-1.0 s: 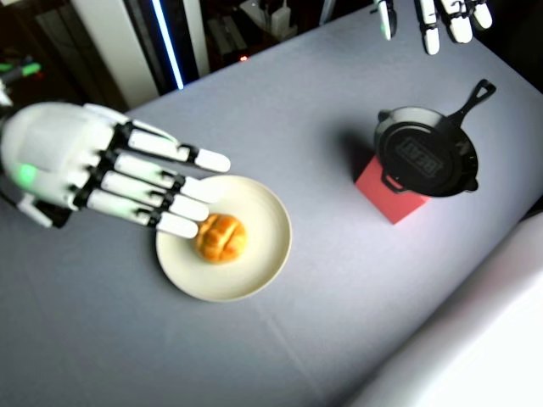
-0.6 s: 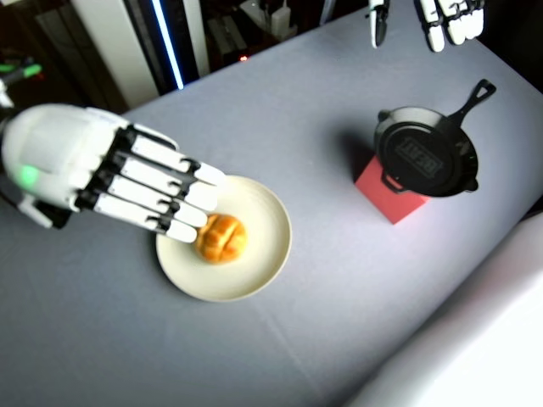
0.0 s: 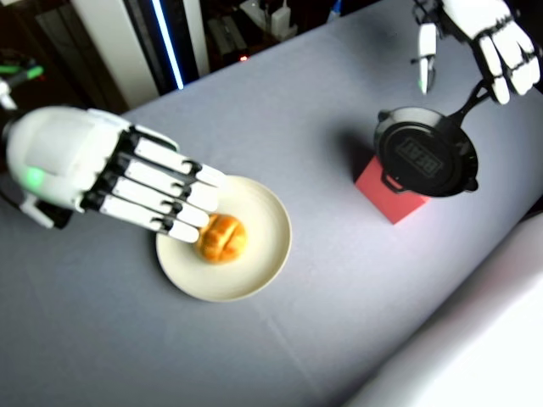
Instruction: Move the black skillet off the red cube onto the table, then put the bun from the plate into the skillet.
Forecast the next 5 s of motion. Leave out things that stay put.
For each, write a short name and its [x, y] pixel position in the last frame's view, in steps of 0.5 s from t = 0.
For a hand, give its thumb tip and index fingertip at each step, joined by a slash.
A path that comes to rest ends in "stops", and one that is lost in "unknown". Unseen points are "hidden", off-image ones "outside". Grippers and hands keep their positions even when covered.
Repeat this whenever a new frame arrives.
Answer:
black skillet: [428, 149] [428, 149] [428, 149] [420, 120] [400, 94] [333, 88] [322, 108] [322, 120] [321, 127] stops
left robot hand: [176, 148]/[224, 181] [176, 149]/[225, 182] [177, 152]/[223, 184] [179, 148]/[223, 183] [180, 145]/[222, 183] [180, 148]/[223, 184] [180, 150]/[222, 185] [181, 158]/[228, 191] [183, 168]/[234, 199] [204, 220]/[249, 246] [248, 159]/[271, 166]
right robot hand: [425, 92]/[504, 102] [425, 121]/[479, 154] [434, 124]/[466, 139] [430, 96]/[458, 106] [417, 74]/[440, 81] [370, 72]/[380, 90] [354, 84]/[368, 104] [348, 76]/[376, 97] [343, 61]/[386, 84] [340, 47]/[395, 61] [347, 49]/[400, 63]

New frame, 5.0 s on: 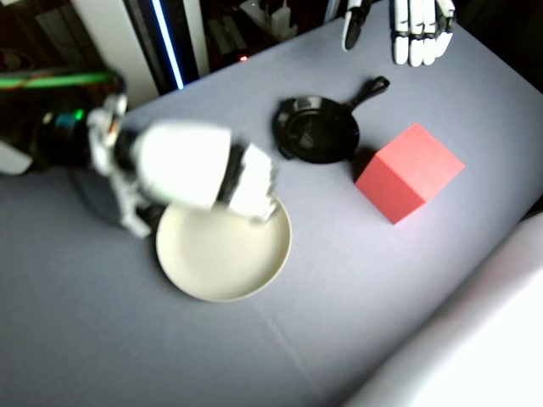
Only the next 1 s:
left robot hand: [248, 159]/[271, 166] [288, 123]/[317, 119] [327, 86]/[363, 72]
right robot hand: [347, 49]/[400, 63] [361, 42]/[418, 50] [376, 36]/[436, 37]

